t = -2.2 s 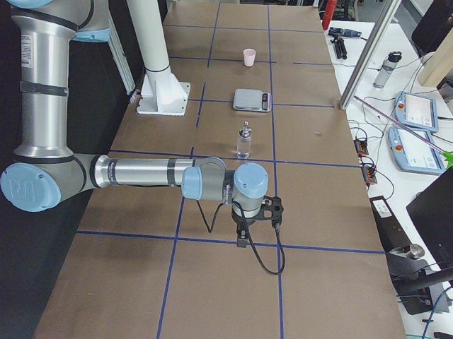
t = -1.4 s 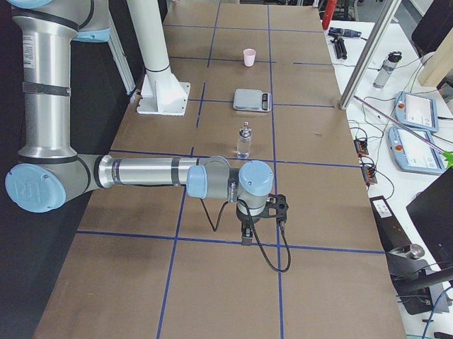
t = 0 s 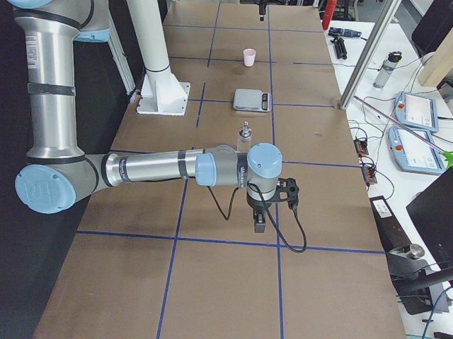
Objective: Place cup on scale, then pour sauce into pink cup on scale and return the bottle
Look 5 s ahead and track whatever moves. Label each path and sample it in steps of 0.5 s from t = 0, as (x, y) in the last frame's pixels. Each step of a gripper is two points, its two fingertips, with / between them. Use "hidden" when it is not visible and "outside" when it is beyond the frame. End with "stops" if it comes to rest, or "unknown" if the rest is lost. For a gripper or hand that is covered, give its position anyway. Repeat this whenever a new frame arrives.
robot's left gripper: (265, 15)/(263, 21) (259, 32)/(261, 38) (255, 41)/(258, 47) (252, 44)/(254, 50) (251, 46)/(252, 53) (249, 49)/(251, 54) (250, 52)/(250, 53) (249, 49)/(249, 49) (250, 43)/(250, 43) (249, 61)/(249, 61) (248, 76)/(248, 76)
robot's right gripper: (256, 203)/(258, 228) (258, 202)/(260, 227) (259, 202)/(260, 227) (258, 202)/(260, 227) (258, 202)/(260, 227) (258, 202)/(260, 227) (259, 202)/(260, 227) (259, 202)/(260, 226) (258, 202)/(260, 226) (258, 200)/(260, 225) (265, 166)/(264, 190)

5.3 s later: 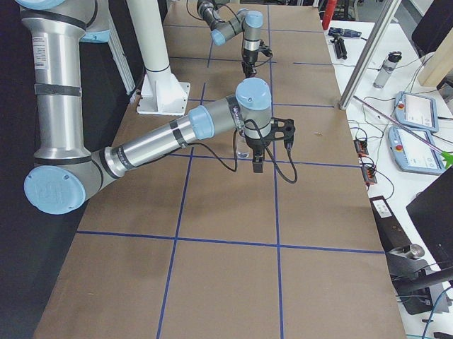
robot's left gripper: (248, 82)/(249, 83) (249, 85)/(249, 85) (248, 83)/(250, 85) (248, 63)/(252, 70) (254, 47)/(257, 53) (262, 24)/(262, 31) (268, 14)/(266, 22) stops
robot's right gripper: (262, 149)/(260, 171) (260, 144)/(258, 166) (260, 143)/(258, 164) (253, 133)/(250, 154) (237, 116)/(234, 134) (226, 105)/(223, 121) (220, 118)/(219, 133) (224, 129)/(225, 145) (228, 134)/(229, 149) (229, 134)/(231, 148) (231, 137)/(233, 151)

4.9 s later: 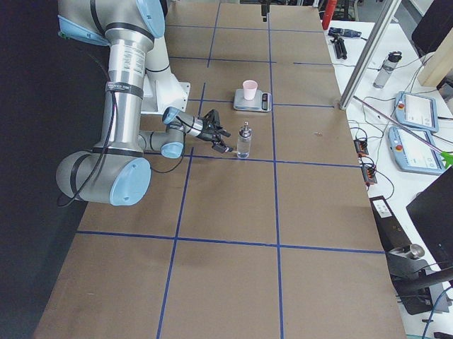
clear glass sauce bottle: (243, 142) (243, 142) (243, 142) (243, 142) (243, 142) (244, 142) (244, 142) (246, 137) (251, 127) (255, 117) (258, 108)
robot's right gripper: (230, 137)/(233, 150) (233, 138)/(235, 152) (236, 139)/(238, 152) (239, 139)/(241, 152) (242, 136)/(244, 149) (246, 137)/(248, 150) (247, 138)/(249, 151) (249, 138)/(251, 147) (255, 125)/(257, 135) (259, 115)/(262, 124) (263, 106)/(267, 113)

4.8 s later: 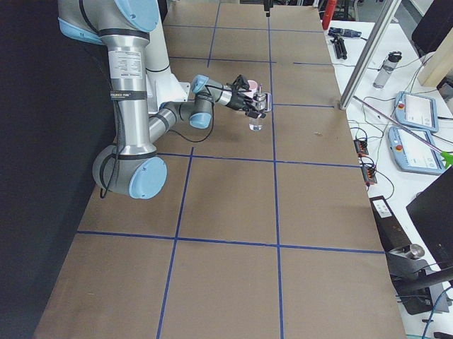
clear glass sauce bottle: (258, 111) (258, 105) (259, 99) (259, 95) (259, 98) (258, 101) (259, 99) (259, 97) stops
robot's left gripper: (273, 8)/(270, 16) (274, 6)/(271, 14) outside/(272, 6) outside/(274, 2) outside/(275, 1) outside stops
robot's right gripper: (262, 109)/(265, 116) (265, 105)/(269, 110) (266, 101)/(271, 102) (262, 97)/(266, 95) (260, 101)/(264, 97) (263, 103)/(265, 98) (263, 102)/(266, 95) (263, 100)/(265, 91) (264, 97)/(265, 87) stops

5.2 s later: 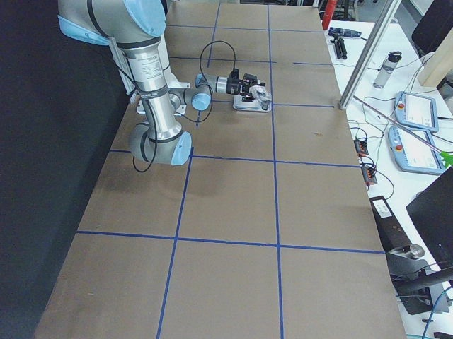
clear glass sauce bottle: (260, 95) (260, 95) (260, 95) (260, 95) (260, 95) (259, 94) (259, 92) (256, 98) (255, 106) (257, 117) (257, 127)
robot's right gripper: (264, 97)/(266, 86) (264, 97)/(266, 86) (264, 97)/(266, 87) (264, 97)/(266, 87) (264, 96)/(266, 86) (263, 95)/(266, 87) (263, 92)/(266, 89) (260, 95)/(263, 97) (261, 105)/(264, 111) (264, 114)/(265, 123) (263, 125)/(263, 134)

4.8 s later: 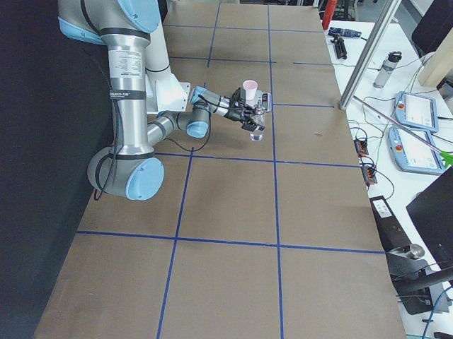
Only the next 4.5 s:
clear glass sauce bottle: (258, 123) (256, 132) (256, 136) (255, 140) (255, 143) (255, 144) (256, 145) (256, 146) stops
robot's right gripper: (263, 120)/(264, 129) (261, 129)/(262, 138) (260, 136)/(261, 145) (260, 138)/(260, 148) (260, 142)/(260, 152) (260, 143)/(261, 153) (261, 143)/(261, 153) (262, 142)/(262, 152) stops

